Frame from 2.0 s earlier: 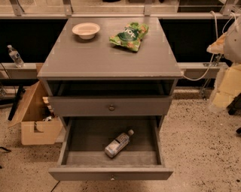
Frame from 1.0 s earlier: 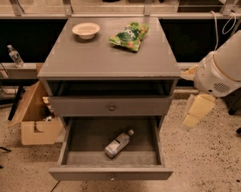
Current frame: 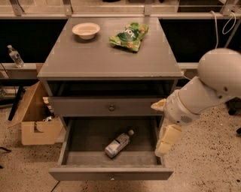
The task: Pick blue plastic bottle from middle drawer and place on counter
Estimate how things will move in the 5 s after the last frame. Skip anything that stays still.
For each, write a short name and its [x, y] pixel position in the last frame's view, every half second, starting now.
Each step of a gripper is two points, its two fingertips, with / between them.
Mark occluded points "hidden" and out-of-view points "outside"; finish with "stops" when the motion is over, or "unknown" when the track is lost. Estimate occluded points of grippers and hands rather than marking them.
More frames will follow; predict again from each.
robot gripper with yellow fingers: [158, 155]/[151, 107] [148, 166]/[140, 121] [145, 167]/[138, 123] [141, 168]/[134, 128] [139, 168]/[133, 129] [138, 165]/[130, 129] [137, 161]/[128, 128] [134, 159]/[125, 127] [134, 159]/[124, 128] [133, 162]/[123, 130] [130, 163]/[119, 132]

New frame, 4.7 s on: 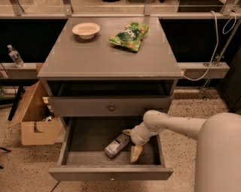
plastic bottle with blue label: [119, 144] [119, 144] [118, 144] [120, 145] [127, 148] [133, 149] [140, 145] [146, 138] [150, 129] [154, 118] [158, 104]
robot gripper with yellow fingers: [133, 162]/[122, 131] [129, 163]/[117, 132] [125, 161]/[114, 134] [124, 158]/[116, 137] [127, 155]/[123, 141] [131, 157]/[128, 142] [138, 154]/[136, 137] [145, 148]/[142, 130] [148, 138]/[145, 120] [151, 127]/[149, 109] [154, 114]/[152, 94]

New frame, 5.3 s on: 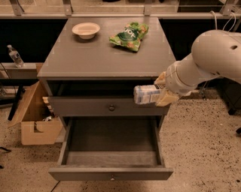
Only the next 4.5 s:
plastic bottle with blue label: [160, 94] [158, 78] [155, 56] [146, 49] [141, 48] [123, 46] [110, 47] [107, 48] [107, 50] [107, 52]
robot gripper with yellow fingers: [156, 105]/[154, 84] [153, 89]/[152, 68] [149, 66]/[149, 47] [141, 58]/[143, 39] [136, 57]/[139, 38] [117, 55]/[121, 38] [104, 55]/[108, 39] [101, 54]/[107, 38] [101, 55]/[110, 37] [102, 55]/[113, 35]

